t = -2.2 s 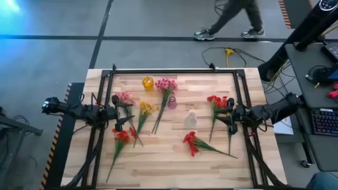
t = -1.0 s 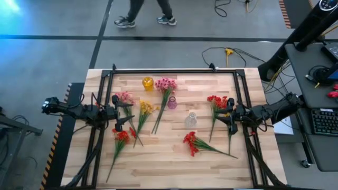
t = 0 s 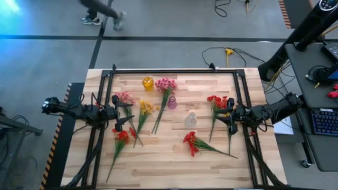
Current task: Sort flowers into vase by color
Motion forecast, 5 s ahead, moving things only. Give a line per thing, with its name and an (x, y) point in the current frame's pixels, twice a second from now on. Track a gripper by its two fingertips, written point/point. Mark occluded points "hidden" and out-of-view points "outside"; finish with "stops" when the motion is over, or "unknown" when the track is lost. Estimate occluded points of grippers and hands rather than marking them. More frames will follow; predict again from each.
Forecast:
robot's left gripper: (133, 106)/(135, 116) (133, 106)/(135, 116) (133, 105)/(133, 112) (132, 102)/(132, 108) (132, 102)/(132, 109) (132, 100)/(133, 108) (134, 95)/(137, 103) (138, 95)/(141, 103) stops
robot's right gripper: (214, 118)/(214, 114) (215, 117)/(214, 113) (215, 117)/(214, 113) (215, 112)/(215, 109) (212, 112)/(212, 109) (203, 113)/(204, 109) (207, 118)/(208, 114) (206, 136)/(208, 128) (204, 148)/(206, 139) (205, 148)/(206, 141) (205, 146)/(206, 144)

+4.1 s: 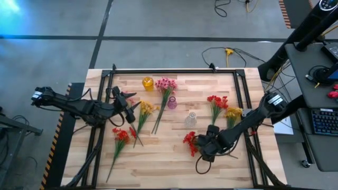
red flower bunch: (202, 145) (202, 145) (202, 145) (202, 141) (201, 125) (201, 109) (200, 99) (199, 98) (199, 97) (195, 99) (192, 102)
robot's right gripper: (204, 148)/(206, 139) (205, 148)/(206, 141) (206, 145)/(206, 144) (201, 144)/(201, 144) (190, 135)/(190, 135) (187, 113)/(187, 113) (198, 97)/(198, 96) (197, 97)/(197, 96) (194, 100)/(194, 100) (190, 103)/(190, 103) (190, 104)/(190, 104)

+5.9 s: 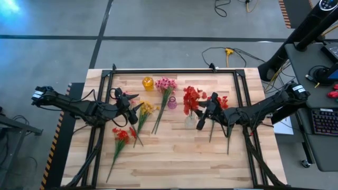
robot's left gripper: (139, 95)/(143, 103) (139, 95)/(143, 103) (142, 99)/(145, 106) (146, 107)/(150, 113) (140, 113)/(145, 119) (140, 112)/(145, 117) (138, 114)/(144, 119) (139, 115)/(144, 120) (139, 117)/(143, 120) (141, 118)/(141, 118) (141, 113)/(141, 113)
robot's right gripper: (189, 105)/(191, 101) (192, 107)/(196, 100) (200, 108)/(203, 101) (203, 112)/(206, 106) (202, 121)/(204, 115) stops

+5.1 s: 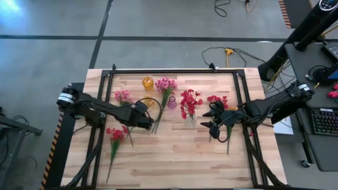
yellow flower bunch: (142, 112) (147, 101) (152, 90) (154, 86) (156, 82) (163, 77) (166, 77) (169, 79) (171, 81) (173, 83) (175, 85)
robot's left gripper: (142, 111)/(142, 111) (143, 97)/(143, 97) (152, 94)/(152, 94) (150, 89)/(150, 89) (157, 84)/(157, 84) (165, 79)/(165, 79) (166, 81)/(166, 81) (169, 84)/(169, 84) (170, 85)/(170, 85) (170, 86)/(170, 86) (169, 85)/(172, 90)

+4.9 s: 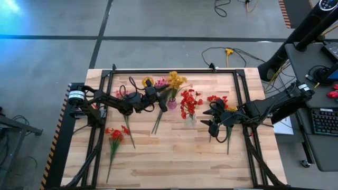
robot's left gripper: (169, 85)/(172, 89) (169, 85)/(173, 92) (163, 87)/(167, 95) (150, 96)/(154, 102) (145, 101)/(149, 107) (146, 105)/(150, 111) (143, 107)/(147, 112) (125, 111)/(132, 114) (121, 112)/(128, 114) stops
robot's right gripper: (201, 120)/(203, 113) (201, 120)/(203, 113) (201, 120)/(204, 113) (205, 120)/(209, 115) (209, 122)/(214, 118) (219, 136)/(224, 133) (225, 138)/(231, 134) (222, 137)/(227, 133) (218, 136)/(223, 131) stops

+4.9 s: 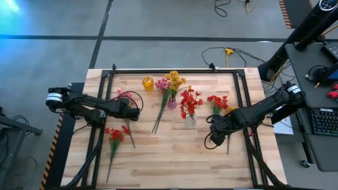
light pink flower bunch: (126, 110) (128, 109) (130, 109) (134, 94) (143, 77) (146, 67) (144, 62) (147, 57) (148, 55) (146, 57) (144, 59)
robot's left gripper: (122, 112)/(129, 113) (127, 111)/(130, 112) (129, 111)/(129, 111) (130, 98)/(130, 98) (139, 83)/(139, 83) (144, 75)/(144, 75) (144, 67)/(144, 67) (145, 59)/(145, 59) (147, 58)/(147, 58) (143, 63)/(143, 63) (143, 65)/(143, 65)
robot's right gripper: (218, 136)/(223, 131) (218, 136)/(223, 131) (218, 136)/(223, 131) (218, 136)/(223, 131) (215, 134)/(220, 128) (214, 133)/(218, 128) stops

